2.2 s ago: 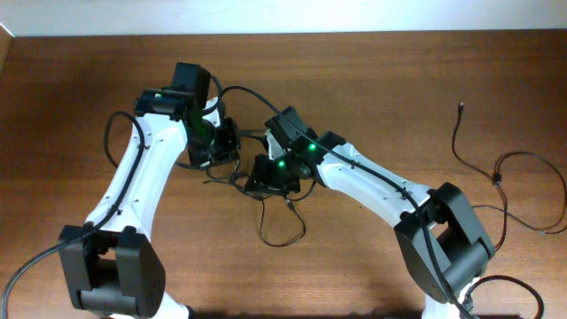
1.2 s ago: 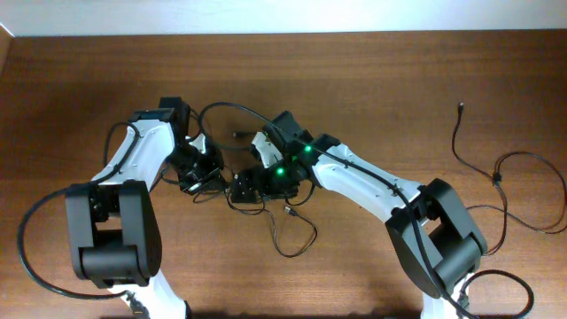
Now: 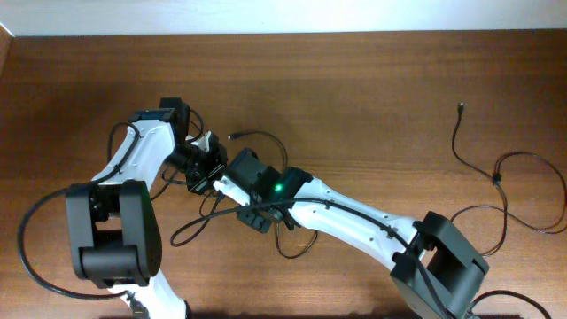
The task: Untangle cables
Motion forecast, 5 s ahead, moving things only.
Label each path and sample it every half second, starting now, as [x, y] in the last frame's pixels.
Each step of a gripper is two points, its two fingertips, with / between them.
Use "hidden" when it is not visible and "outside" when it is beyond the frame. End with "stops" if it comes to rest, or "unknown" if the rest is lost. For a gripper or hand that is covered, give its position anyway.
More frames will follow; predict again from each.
thin black USB cable: [273, 197] [275, 193] [278, 189] [288, 186] [297, 177] [308, 166] [408, 147] [438, 172] [440, 179] stops
black cable with silver plug: [211, 188] [215, 187] [220, 186] [223, 184] [210, 180] [183, 175] [152, 180] [185, 181] [221, 170] [237, 172] [250, 175]
robot's left gripper: [237, 184]/[237, 184] [239, 184]/[239, 184] [228, 185]/[228, 185] [241, 178]/[241, 178] [207, 177]/[207, 177] [182, 179]/[182, 179] [128, 183]/[128, 183] [175, 168]/[175, 168] [246, 142]/[246, 142] [265, 137]/[265, 137] [266, 147]/[267, 143]
robot's right gripper: [247, 214]/[254, 201] [258, 210]/[259, 210] [262, 191]/[262, 191] [324, 187]/[324, 187] [344, 176]/[344, 176] [380, 147]/[380, 147] [524, 83]/[525, 83] [511, 100]/[550, 126] [380, 132]/[413, 134] [279, 169]/[300, 144] [266, 166]/[266, 166]

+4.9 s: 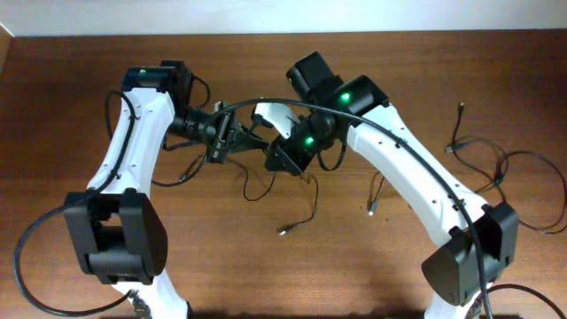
black cable with silver plug: [242, 182] [282, 151] [424, 109] [437, 118] [444, 120] stops
robot's left gripper: [268, 144]/[268, 144] [224, 174]/[254, 150] [206, 162]/[238, 144] stops
robot's right gripper: [267, 166]/[268, 165] [280, 115]/[281, 114] [462, 29]/[463, 29] [458, 61]/[510, 62] [457, 66]/[509, 68] [458, 65]/[510, 66] [514, 38]/outside [502, 40]/outside [429, 81]/[493, 73] [420, 102]/[479, 94] [402, 77]/[458, 70]

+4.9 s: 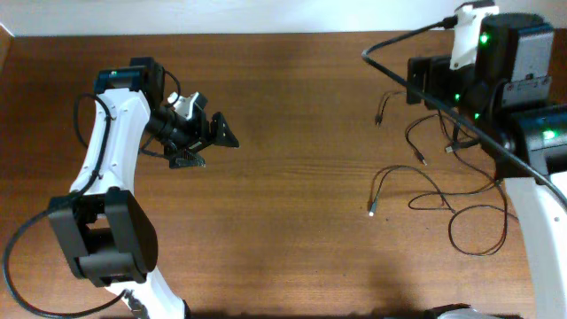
robot's left gripper: [206, 162]/[238, 144] [206, 162]/[238, 144] [206, 161]/[238, 144] [206, 161]/[238, 144] [206, 161]/[238, 144] [206, 161]/[238, 144] [206, 161]/[238, 144] [206, 161]/[238, 144] [233, 159]/[273, 165] [238, 179]/[275, 182] [239, 209]/[274, 213]
robot's right gripper: [408, 65]/[467, 58] [399, 121]/[455, 108] [392, 176]/[443, 163] [382, 203]/[428, 188] stops

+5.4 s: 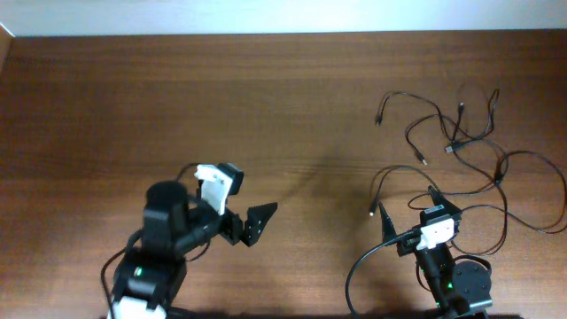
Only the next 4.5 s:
robot's left gripper: [241, 183]/[274, 205] [207, 178]/[252, 215] [197, 184]/[244, 217] [213, 194]/[251, 221] [214, 196]/[252, 222] [172, 191]/[218, 198] stops

